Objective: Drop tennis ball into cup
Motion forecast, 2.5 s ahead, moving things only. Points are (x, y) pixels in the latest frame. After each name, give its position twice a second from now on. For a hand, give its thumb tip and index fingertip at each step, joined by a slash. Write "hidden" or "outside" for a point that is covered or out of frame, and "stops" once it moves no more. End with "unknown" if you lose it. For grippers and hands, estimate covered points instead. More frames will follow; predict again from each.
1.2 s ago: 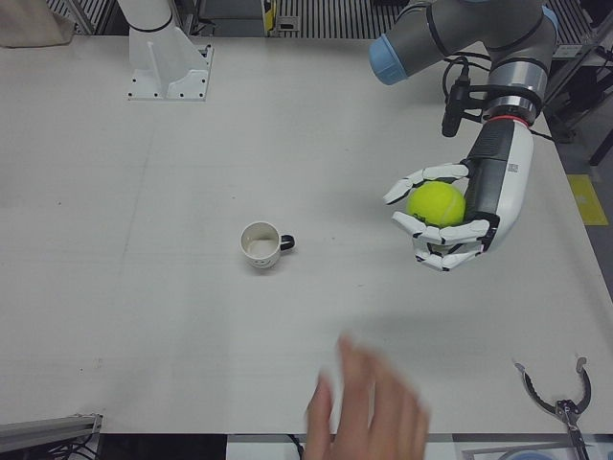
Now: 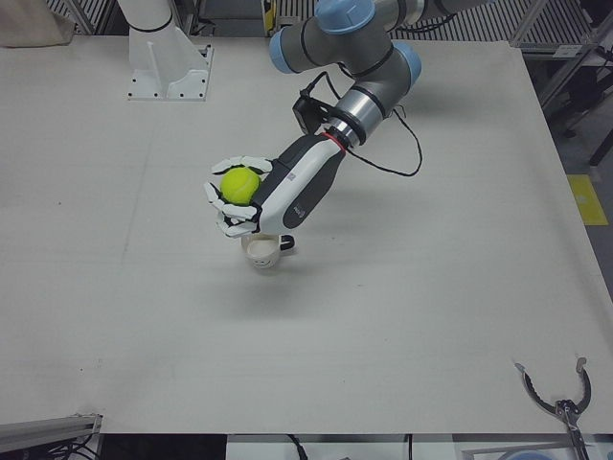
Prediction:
yellow tennis ball: (240, 187) (246, 189) (251, 192) (255, 211) (258, 239) (260, 249)
white robot hand: (213, 172)/(206, 185) (223, 176)/(210, 210) (233, 181)/(213, 236) (243, 184)/(225, 248) (253, 188)/(240, 254) (345, 205)/(367, 282)

